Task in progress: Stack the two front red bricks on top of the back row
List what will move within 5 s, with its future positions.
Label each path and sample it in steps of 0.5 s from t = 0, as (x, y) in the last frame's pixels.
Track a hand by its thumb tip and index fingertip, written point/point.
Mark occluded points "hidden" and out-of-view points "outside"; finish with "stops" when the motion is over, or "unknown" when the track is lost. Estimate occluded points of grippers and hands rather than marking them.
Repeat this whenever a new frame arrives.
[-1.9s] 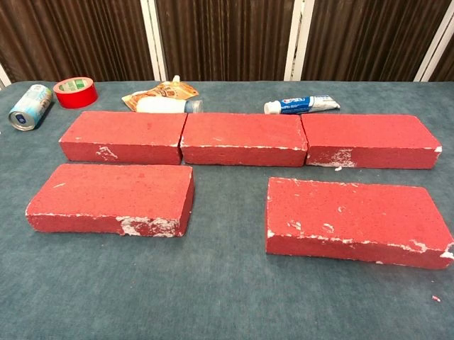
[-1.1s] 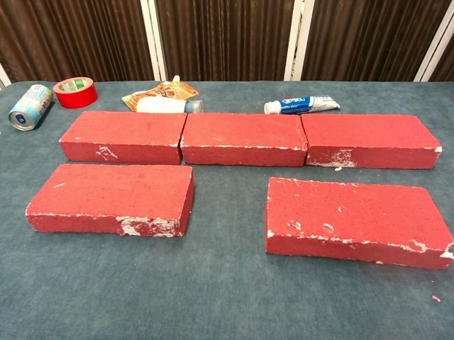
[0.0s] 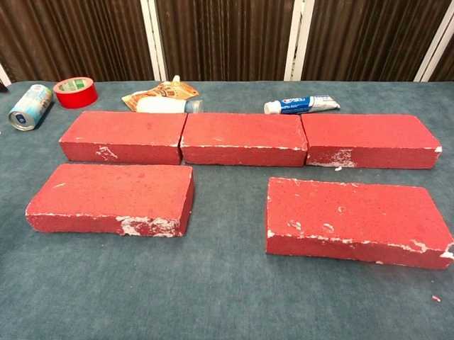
left robot hand: outside (23, 170)/(77, 110) (47, 192)/(93, 133) (67, 206)/(107, 146) (81, 218)/(119, 153) (96, 223)/(130, 157) (106, 223)/(137, 159) (112, 224)/(140, 162) stops

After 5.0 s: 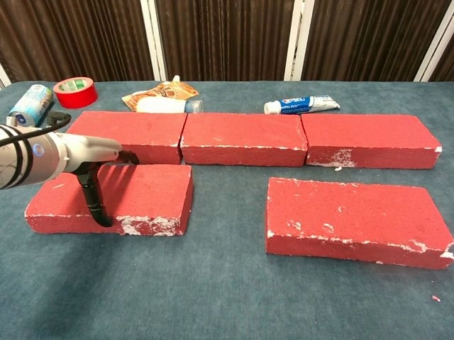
red brick with white patch: (111, 199) (105, 195) (87, 157) (131, 135) (165, 126) (170, 119) (170, 115) (173, 115) (174, 118) stops
left robot hand: (109, 225)/(138, 164) (106, 220)/(133, 160) (89, 180)/(116, 120) (132, 156)/(156, 103) (167, 143)/(186, 96) (171, 135)/(191, 91) (172, 129)/(189, 87) (176, 129)/(192, 88) (177, 131)/(192, 91) stops

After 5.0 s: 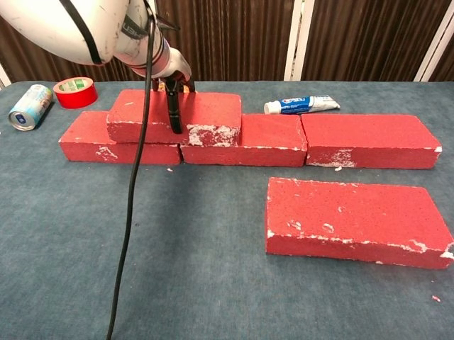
left robot hand: (178, 132)/(193, 91) (179, 131)/(195, 90) (180, 130)/(195, 89) (181, 135)/(195, 92) (189, 131)/(201, 88) (181, 107)/(189, 59) (118, 59)/(140, 1) outside outside outside outside
right robot hand: outside outside outside outside outside outside outside outside outside (410, 258)/(368, 169) (381, 253)/(340, 170)

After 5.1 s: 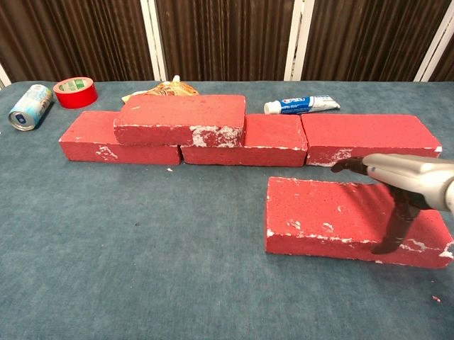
red brick with chipped edges: (356, 222) (355, 221) (353, 221) (362, 176) (362, 120) (360, 106) (357, 111) (340, 116) (319, 115) (312, 117) (309, 117)
right robot hand: (373, 251)/(333, 170) (350, 256)/(311, 178) (346, 255)/(312, 176) (355, 209)/(319, 132) (360, 149)/(320, 80) (360, 132)/(320, 70) (357, 134)/(319, 78) (340, 138)/(308, 85) (319, 137)/(290, 84) (311, 139)/(282, 88) (307, 138)/(278, 88)

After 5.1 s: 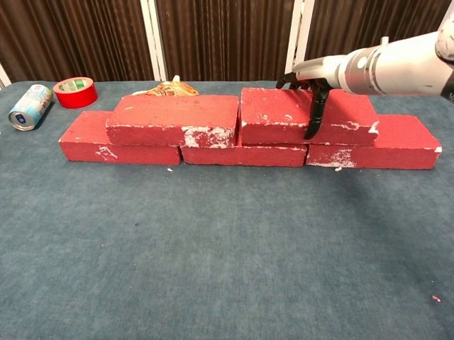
right robot hand: (306, 138)/(277, 88) (305, 139)/(277, 89) (303, 138)/(276, 89) (302, 140)/(274, 91) (302, 135)/(275, 86) (301, 125)/(277, 72) (384, 105)/(350, 47) (414, 108)/(381, 50) (410, 120)/(378, 64) (392, 125)/(364, 69) (377, 127)/(348, 73)

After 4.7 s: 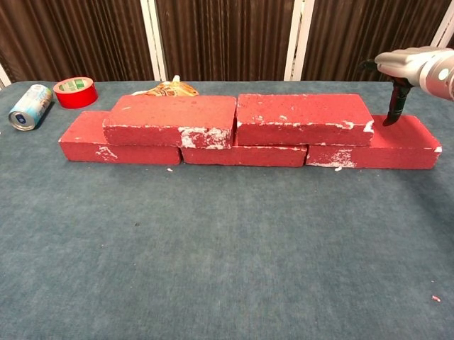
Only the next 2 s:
right robot hand: (385, 125)/(359, 69) (372, 128)/(341, 75) (369, 128)/(341, 74) (399, 98)/(375, 29) outside

